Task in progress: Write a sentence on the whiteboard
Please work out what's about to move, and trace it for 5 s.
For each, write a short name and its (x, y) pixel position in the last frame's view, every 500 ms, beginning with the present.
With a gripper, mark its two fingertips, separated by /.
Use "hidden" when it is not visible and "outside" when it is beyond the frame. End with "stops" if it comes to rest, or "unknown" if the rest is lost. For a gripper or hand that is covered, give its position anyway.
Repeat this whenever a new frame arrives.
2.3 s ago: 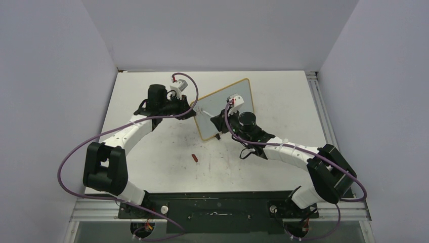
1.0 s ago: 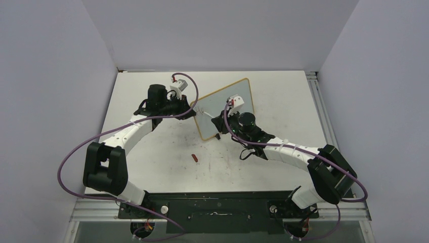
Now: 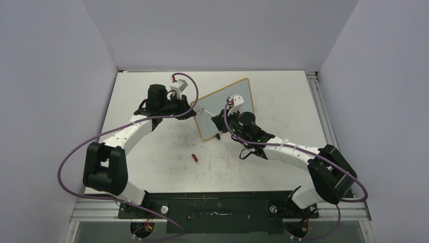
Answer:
robot's right gripper: (213, 117)/(216, 116) (214, 120)/(217, 119) (216, 118)/(218, 117) (215, 116)/(218, 114) (214, 116)/(217, 115) (215, 121)/(218, 119) (218, 125)/(220, 124) (214, 115)/(217, 114) stops

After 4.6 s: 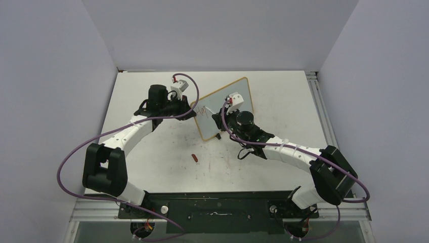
white marker pen: (214, 113) (217, 115) (217, 116) (216, 118) (217, 115) (218, 114) (218, 113) (218, 112) (219, 115) (220, 119) (221, 120)
robot's right gripper: (214, 115)/(216, 113) (216, 115)/(219, 114) (217, 117)/(219, 116) (214, 119)/(217, 118) (217, 117)/(219, 115) (217, 116)/(219, 114) (218, 115)/(221, 114) (217, 114)/(220, 112) (218, 115)/(221, 114) (220, 120)/(222, 119) (221, 123)/(224, 122)

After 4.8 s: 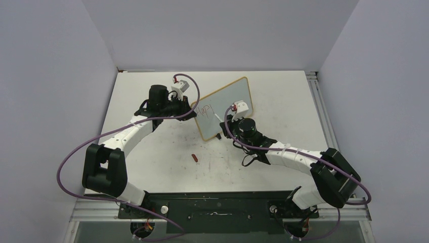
white marker pen: (222, 121) (220, 118) (218, 114) (217, 113) (218, 112) (218, 112) (220, 112) (221, 115) stops
robot's right gripper: (221, 123)/(224, 122) (221, 118)/(223, 117) (216, 114)/(219, 113) (216, 115)/(219, 114) (217, 114)/(220, 113) (218, 113)/(221, 112) (219, 113)/(222, 112) (221, 117)/(224, 116) (218, 119)/(220, 118) stops

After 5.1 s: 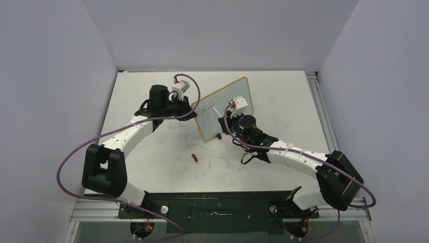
white marker pen: (220, 117) (229, 109) (227, 111) (225, 112) (225, 115) (225, 115) (224, 111) stops
robot's right gripper: (219, 119)/(222, 118) (227, 112)/(230, 111) (225, 114)/(228, 113) (224, 115)/(227, 114) (225, 117)/(227, 116) (224, 119)/(227, 118) (223, 112)/(226, 111) (223, 113)/(226, 111) (222, 113)/(225, 112) (226, 110)/(229, 109) (226, 111)/(229, 110)

